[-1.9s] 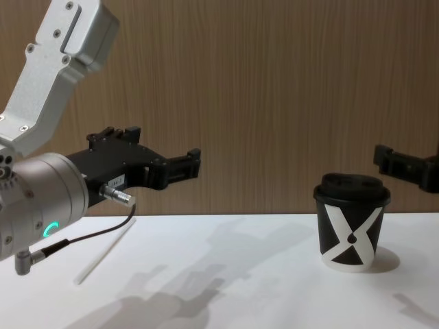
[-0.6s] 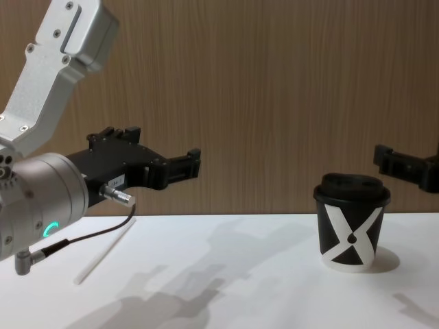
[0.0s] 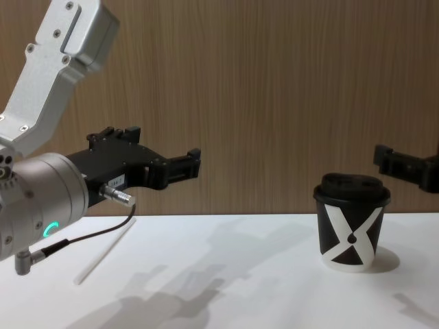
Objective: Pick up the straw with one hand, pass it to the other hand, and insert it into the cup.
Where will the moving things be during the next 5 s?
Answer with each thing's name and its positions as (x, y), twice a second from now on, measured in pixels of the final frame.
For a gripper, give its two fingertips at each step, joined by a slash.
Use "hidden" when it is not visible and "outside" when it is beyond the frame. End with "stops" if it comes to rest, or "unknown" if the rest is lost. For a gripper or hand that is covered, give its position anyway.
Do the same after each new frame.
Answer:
left gripper: (136, 133)/(195, 156) (134, 132)/(194, 154) (112, 136)/(176, 156) (90, 141)/(158, 158) (69, 150)/(140, 161) (48, 160)/(124, 165) (58, 182)/(131, 190) (64, 197)/(133, 205) (61, 209)/(129, 213) (58, 223)/(126, 223) (63, 238)/(128, 236)

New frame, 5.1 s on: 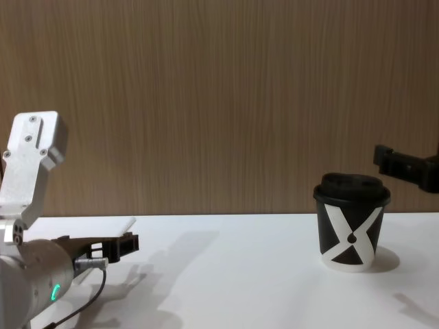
white straw: (106, 252) (106, 252) (106, 252) (108, 252) (112, 252) (121, 250) (121, 249) (122, 241) (126, 214) (139, 171) (162, 132)
left gripper: (64, 241)/(128, 239) (72, 252)/(134, 248) (77, 257)/(139, 253) (86, 258)/(132, 255) (95, 259)/(124, 257) (108, 258)/(113, 258) (108, 258)/(114, 258) (109, 250)/(115, 250) (112, 221)/(117, 222) (118, 180)/(124, 181) (133, 144)/(139, 146)

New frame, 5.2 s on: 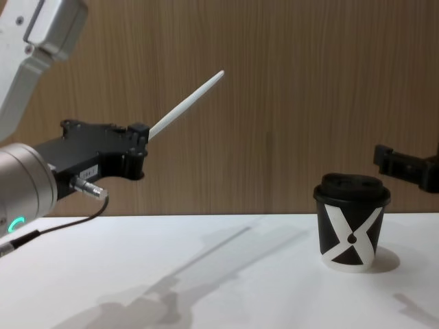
white straw: (171, 116) (191, 99) (215, 88) (236, 89) (252, 88) (261, 84) (263, 83) stops
left gripper: (139, 130)/(145, 132) (155, 114)/(161, 116) (176, 105)/(182, 108) (196, 107)/(202, 109) (211, 105)/(217, 108) (218, 102)/(224, 104) (220, 100)/(226, 103) stops
right gripper: (380, 154)/(438, 143) (380, 154)/(438, 143) (380, 154)/(438, 143) (380, 154)/(438, 143) (380, 154)/(438, 143) (378, 151)/(437, 140) (372, 142)/(431, 135) (364, 130)/(423, 128) (349, 107)/(402, 117) (331, 85)/(380, 107) (314, 69)/(361, 97)

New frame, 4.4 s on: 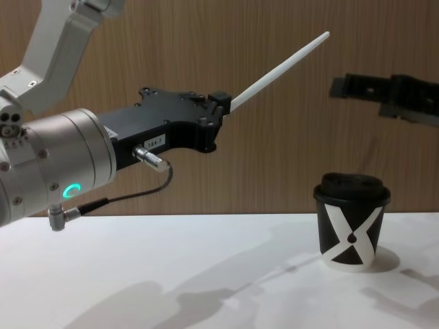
right gripper: (335, 88)/(384, 109) (317, 72)/(365, 99) (300, 58)/(347, 89) (287, 48)/(332, 86) (276, 41)/(319, 86) (268, 48)/(308, 96) (266, 48)/(305, 97) (272, 42)/(308, 93) (277, 43)/(308, 86) (287, 54)/(302, 76) (294, 62)/(299, 68)

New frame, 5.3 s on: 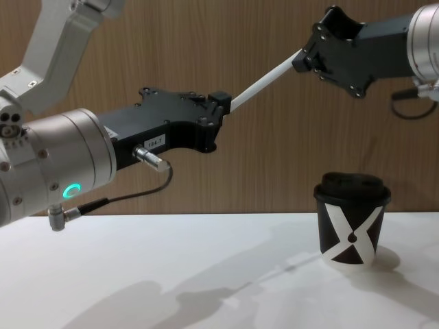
white straw: (265, 82) (265, 82) (265, 82) (265, 82) (265, 82) (264, 81) (263, 81) (265, 82) (271, 81) (293, 70) (323, 53)
left gripper: (222, 99)/(228, 102) (222, 99)/(228, 102) (222, 99)/(228, 102) (222, 99)/(228, 102) (222, 99)/(228, 102) (222, 99)/(228, 102) (222, 99)/(228, 102) (217, 96)/(236, 105) (208, 91)/(249, 110) (202, 88)/(256, 113) (200, 87)/(257, 114)
right gripper: (296, 63)/(298, 67) (285, 53)/(303, 77) (276, 40)/(309, 88) (267, 38)/(300, 87) (265, 44)/(291, 80) (270, 53)/(284, 72) (276, 60)/(281, 66) (276, 58)/(281, 65) (285, 48)/(290, 55) (307, 27)/(313, 32) (334, 5)/(341, 8)

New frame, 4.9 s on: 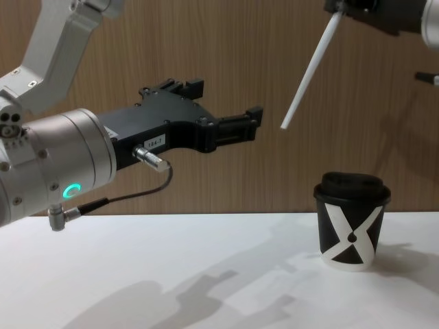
white straw: (317, 56) (350, 41) (367, 40) (374, 50) (378, 66) (381, 81) (381, 90) (380, 99) (378, 113) (377, 136) (374, 180)
right gripper: (329, 6)/(336, 10) (355, 2)/(362, 3) (369, 0)/(376, 0) (373, 3)/(380, 3) (374, 21)/(381, 21) (374, 38)/(382, 38) (372, 49)/(380, 49) (369, 57)/(378, 56) (361, 61)/(376, 58) (353, 65)/(375, 60) (344, 67)/(382, 58)

